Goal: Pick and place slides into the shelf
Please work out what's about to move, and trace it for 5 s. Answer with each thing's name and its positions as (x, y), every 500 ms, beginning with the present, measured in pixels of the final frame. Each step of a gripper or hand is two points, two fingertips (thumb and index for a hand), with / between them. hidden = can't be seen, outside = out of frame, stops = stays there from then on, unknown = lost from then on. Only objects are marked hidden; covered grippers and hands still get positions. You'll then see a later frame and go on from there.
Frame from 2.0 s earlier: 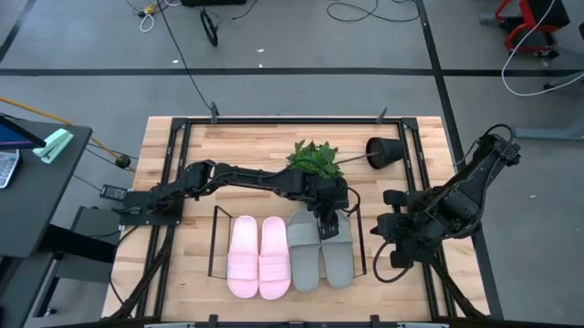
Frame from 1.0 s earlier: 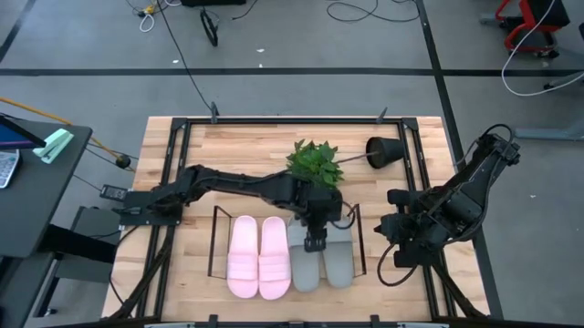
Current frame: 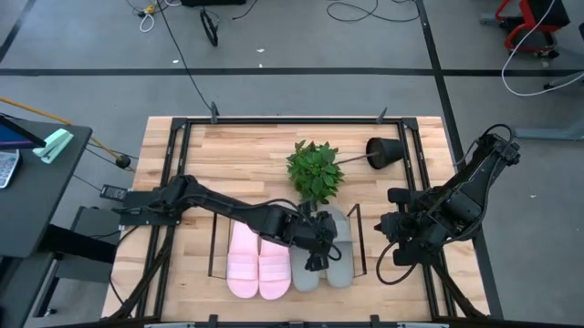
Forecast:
robot's left gripper: (329, 231)/(330, 237) (349, 237)/(349, 237) (332, 215)/(332, 216) (297, 195)/(297, 196) (270, 177)/(270, 178) (253, 175)/(253, 176) (236, 175)/(236, 175) (224, 175)/(224, 175) stops
robot's right gripper: (376, 228)/(376, 228) (376, 229)/(376, 229) (373, 229)/(373, 229) (349, 217)/(349, 217) (328, 198)/(328, 198) (324, 184)/(324, 184) stops

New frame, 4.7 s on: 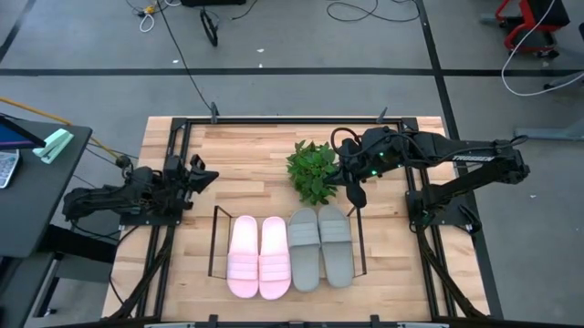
robot's left gripper: (218, 174)/(218, 174) (224, 184)/(224, 184) (229, 193)/(229, 194) stops
robot's right gripper: (324, 182)/(324, 182) (324, 182)/(324, 182) (326, 188)/(326, 188) (332, 193)/(332, 193) (340, 191)/(340, 191) (364, 188)/(364, 188) (365, 193)/(365, 193) (369, 188)/(369, 188) (367, 192)/(367, 192) stops

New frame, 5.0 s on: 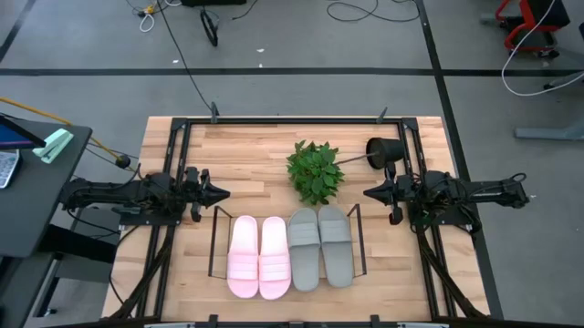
human hand: outside outside outside outside (5, 304)/(16, 309) (2, 314)/(9, 317) (0, 319)/(4, 321) outside outside outside outside

